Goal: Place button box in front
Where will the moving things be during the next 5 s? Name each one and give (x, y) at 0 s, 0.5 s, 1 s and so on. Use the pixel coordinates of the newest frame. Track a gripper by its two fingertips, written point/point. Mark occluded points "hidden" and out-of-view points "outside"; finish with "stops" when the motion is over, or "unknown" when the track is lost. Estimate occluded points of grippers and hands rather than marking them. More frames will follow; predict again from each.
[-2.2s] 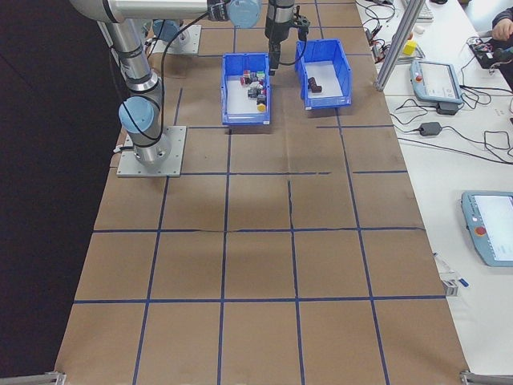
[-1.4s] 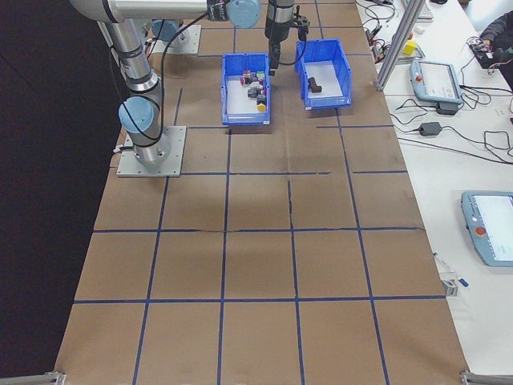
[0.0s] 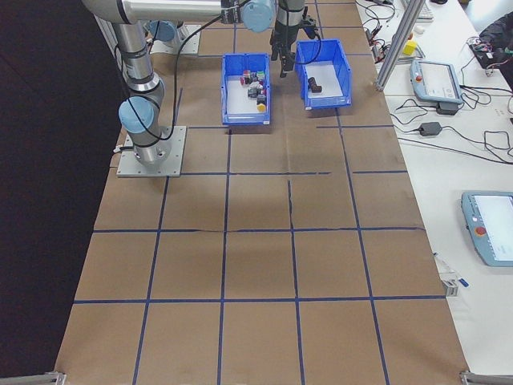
blue bin with colored buttons: (246, 88) (246, 88) (246, 88) (246, 88) (246, 88) (246, 88) (246, 88) (246, 88) (245, 89) (244, 89) (255, 78)
blue bin with dark cylinders: (323, 74) (323, 74) (323, 74) (323, 74) (323, 74) (323, 74) (325, 73) (327, 74) (334, 84) (340, 95) (342, 116)
robot's left gripper: outside (239, 6)/(256, 13) (221, 28)/(241, 32) (214, 46)/(234, 49) (212, 60)/(231, 62) (208, 64)/(227, 66) (211, 67)/(229, 69) (215, 79)/(232, 79) (221, 86)/(224, 86) (224, 87)/(224, 87) (233, 77)/(233, 77)
robot's right gripper: (275, 61)/(283, 77) (294, 56)/(311, 67) (300, 48)/(320, 55) (294, 47)/(314, 50) (295, 50)/(315, 50) (294, 62)/(312, 61) (303, 69)/(308, 69) (307, 66)/(308, 66) (312, 64)/(313, 64) (317, 86)/(318, 86) (317, 106)/(319, 106)

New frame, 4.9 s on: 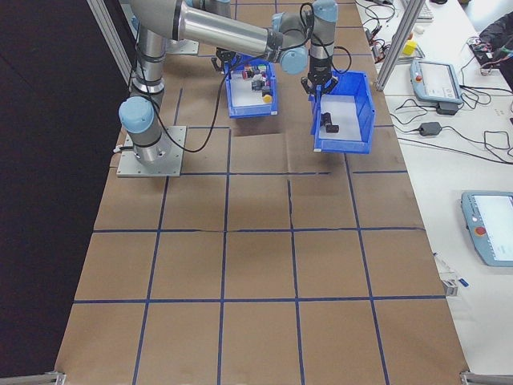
blue bin with colored buttons: (251, 83) (270, 62) (290, 55) (313, 65) (319, 76) stops
blue bin with dark cylinders: (342, 112) (340, 130) (324, 139) (307, 139) (300, 139) (290, 137) (281, 135) (272, 126) (264, 113) (255, 99) (251, 89)
robot's left gripper: (230, 80)/(230, 80) (246, 62)/(246, 62) (268, 55)/(268, 55) (289, 66)/(291, 66) (289, 70)/(308, 67) (285, 57)/(304, 56) (263, 12)/(280, 16) outside outside outside outside
robot's right gripper: (317, 102)/(319, 102) (314, 119)/(315, 119) (295, 129)/(297, 129) (279, 129)/(281, 129) (272, 129)/(274, 129) (270, 129)/(271, 129) (258, 126)/(260, 126) (243, 121)/(245, 121) (237, 107)/(239, 107) (232, 91)/(233, 91) (229, 82)/(231, 82)

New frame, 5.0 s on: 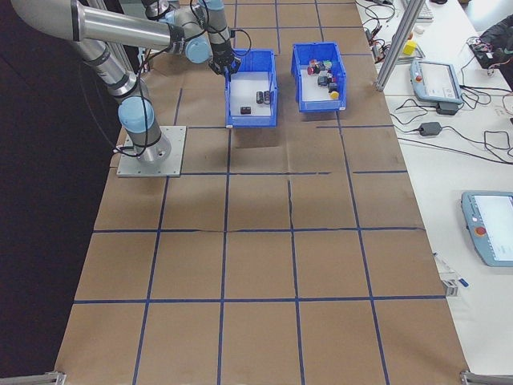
robot's right gripper: (229, 82)/(231, 82) (227, 81)/(229, 81) (218, 80)/(237, 79) (221, 77)/(240, 76) (224, 67)/(244, 66) (242, 76)/(262, 80) (255, 85)/(266, 99) (264, 71)/(266, 88) (265, 60)/(266, 77) (268, 59)/(269, 76) (270, 60)/(270, 76)

